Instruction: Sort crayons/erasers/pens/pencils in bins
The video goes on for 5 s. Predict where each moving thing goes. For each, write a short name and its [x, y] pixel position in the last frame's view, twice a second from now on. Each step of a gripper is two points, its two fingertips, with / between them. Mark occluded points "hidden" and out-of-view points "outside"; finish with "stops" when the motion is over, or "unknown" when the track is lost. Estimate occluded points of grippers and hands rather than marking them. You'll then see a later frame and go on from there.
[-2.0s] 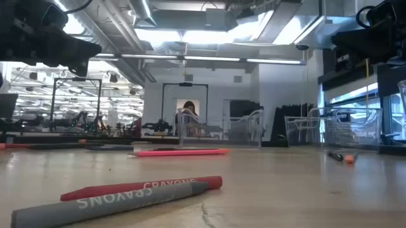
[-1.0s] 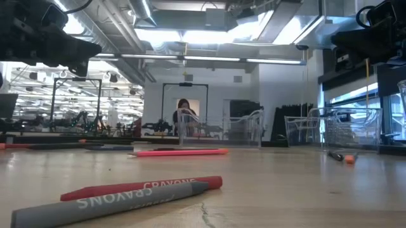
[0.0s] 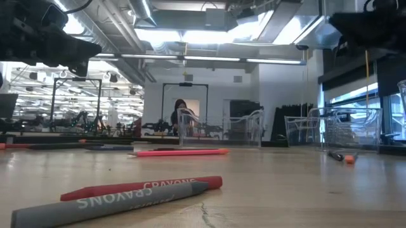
robot's right gripper: [331, 13]/[328, 16] outside [339, 5]/[339, 5] [345, 24]/[345, 24] [345, 39]/[345, 39] [337, 63]/[336, 63] [331, 81]/[321, 84] [342, 95]/[326, 98] [342, 127]/[325, 128] [357, 151]/[344, 151] [341, 142]/[329, 142]

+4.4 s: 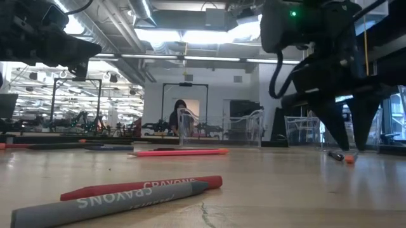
dark green pencil with orange eraser: [353, 157] [353, 157] [353, 157] [353, 157] [353, 157] [353, 157] [357, 157] [372, 158] [368, 157] [344, 151] [290, 118]
robot's left gripper: [100, 50]/[100, 50] [100, 50]/[100, 50] [100, 50]/[100, 50] [100, 50]/[100, 50] [100, 50]/[100, 50] [100, 51]/[100, 51] [100, 51]/[100, 51] [100, 51]/[100, 51] [100, 50]/[100, 50] [105, 45]/[105, 45] [113, 37]/[113, 37]
robot's right gripper: [360, 150]/[346, 150] [349, 148]/[336, 147] [327, 137]/[318, 137] [322, 151]/[315, 150] [348, 151]/[339, 150] [355, 152]/[344, 152] [357, 158]/[345, 157] [355, 162]/[348, 161] [349, 162]/[346, 162] [310, 145]/[308, 145] [249, 87]/[248, 87]

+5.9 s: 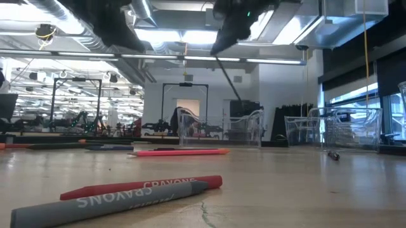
dark green pencil with orange eraser: [229, 80] [224, 107] [221, 120] [223, 126] [222, 133] [222, 138] [223, 143] stops
robot's left gripper: [144, 50]/[144, 50] [145, 53]/[145, 53] [144, 55]/[144, 55] [144, 55]/[144, 55] [144, 55]/[144, 55] [144, 55]/[144, 55] [143, 56]/[143, 56] [143, 55]/[143, 55] [137, 61]/[137, 61] [142, 36]/[142, 36] [122, 47]/[122, 47]
robot's right gripper: [211, 57]/[211, 56] [205, 89]/[206, 89] [203, 104]/[203, 104] [203, 116]/[203, 115] [200, 122]/[200, 122] [200, 123]/[201, 121] [200, 111]/[200, 110] [214, 64]/[210, 68] [250, 35]/[241, 44] [301, 26]/[291, 35] [293, 55]/[287, 60]

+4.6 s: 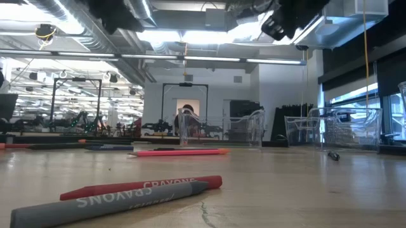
robot's left gripper: [143, 30]/[143, 30] [114, 53]/[114, 53] [106, 81]/[106, 80] [109, 101]/[111, 99] [115, 133]/[117, 134] [119, 144]/[120, 146] [117, 151]/[118, 153] [119, 153]/[119, 154] [120, 154]/[120, 154] [122, 149]/[122, 149] [127, 145]/[127, 145]
robot's right gripper: [297, 32]/[288, 40] [293, 57]/[287, 62] [286, 47]/[278, 52] [287, 45]/[279, 51] [288, 45]/[280, 51] [288, 45]/[280, 51] [287, 45]/[280, 51] [287, 45]/[280, 51] [288, 44]/[280, 50] [279, 65]/[271, 68] [264, 61]/[256, 63]

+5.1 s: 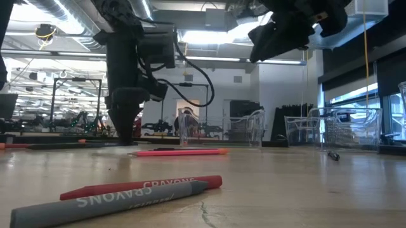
dark blue crayon: [114, 144] [150, 117] [171, 92] [171, 92] [172, 92] [173, 92] [174, 92] [174, 92] [173, 91] [175, 94] [190, 91]
robot's left gripper: [128, 144]/[128, 144] [164, 114]/[164, 113] [184, 89]/[184, 89] [185, 88]/[185, 88] [185, 88]/[185, 88] [187, 88]/[187, 87] [189, 87]/[189, 86] [189, 87]/[189, 86] [189, 87]/[189, 86] [181, 91]/[181, 89] [173, 81]/[174, 79]
robot's right gripper: [259, 58]/[251, 61] [245, 78]/[237, 77] [209, 82]/[203, 79] [197, 86]/[193, 81] [195, 84]/[192, 80] [195, 84]/[192, 81] [195, 85]/[193, 82] [195, 84]/[194, 83] [195, 84]/[194, 83] [197, 87]/[196, 86] [206, 85]/[205, 84]

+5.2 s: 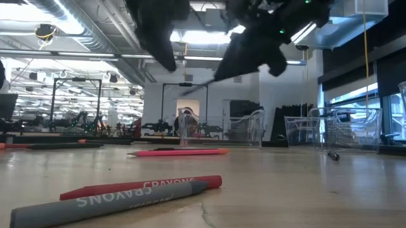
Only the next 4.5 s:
dark blue crayon: [199, 87] [250, 82] [300, 76] [317, 113] [315, 125] [315, 131] [315, 136] [314, 142] stops
robot's left gripper: [173, 69]/[175, 67] [176, 64]/[178, 63] [192, 52]/[194, 50] [198, 46]/[201, 43] [198, 46]/[201, 43] [198, 46]/[201, 43] [198, 46]/[201, 43] [198, 46]/[201, 43] [192, 51]/[194, 49] [172, 77]/[175, 75]
robot's right gripper: [220, 80]/[219, 79] [265, 54]/[265, 53] [309, 70]/[310, 69] [326, 102]/[328, 101] [322, 115]/[324, 114] [322, 126]/[324, 125] [321, 131]/[323, 130] [320, 131]/[325, 130] [309, 122]/[314, 120] [288, 99]/[286, 98]

